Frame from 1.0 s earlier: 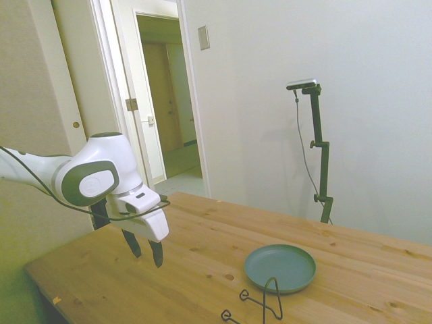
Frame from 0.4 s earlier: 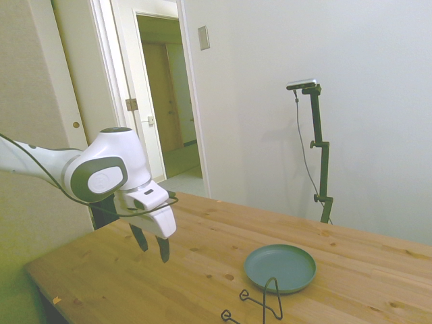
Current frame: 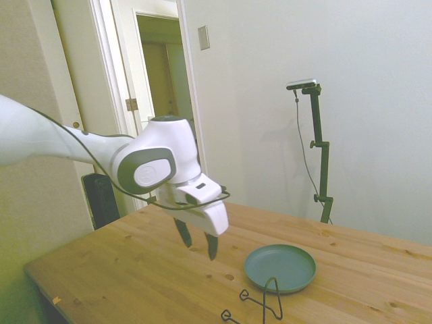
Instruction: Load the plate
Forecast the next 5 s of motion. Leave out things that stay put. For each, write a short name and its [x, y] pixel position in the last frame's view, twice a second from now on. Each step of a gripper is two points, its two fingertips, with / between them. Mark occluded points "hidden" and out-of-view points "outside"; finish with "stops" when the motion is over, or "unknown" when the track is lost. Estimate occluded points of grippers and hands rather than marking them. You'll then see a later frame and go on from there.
teal plate: [280, 269] [280, 269] [280, 269] [279, 268] [278, 267] [276, 267] [269, 264] [260, 260] [250, 256] [240, 249] [233, 237]
gripper: [211, 256]/[190, 244] [277, 265]/[250, 249] [307, 265]/[278, 248] [310, 277]/[283, 260] [307, 283]/[281, 265] [304, 282]/[278, 263] [298, 279]/[281, 267] [290, 275]/[283, 270] [282, 261]/[282, 261] [268, 248]/[268, 248] [254, 224]/[254, 224]

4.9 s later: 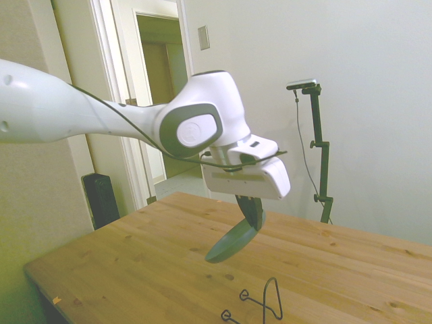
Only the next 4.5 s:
teal plate: [236, 237] [225, 240] [229, 250] [239, 249] [249, 249] [249, 253] [248, 264] [247, 274] [248, 279] [248, 282]
gripper: [257, 227]/[257, 227] [238, 222]/[238, 222] [238, 227]/[238, 227] [246, 231]/[246, 231] [255, 217]/[255, 217] [255, 219]/[255, 219] [254, 230]/[254, 230] [254, 241]/[254, 241] [254, 245]/[254, 245] [254, 249]/[254, 249]

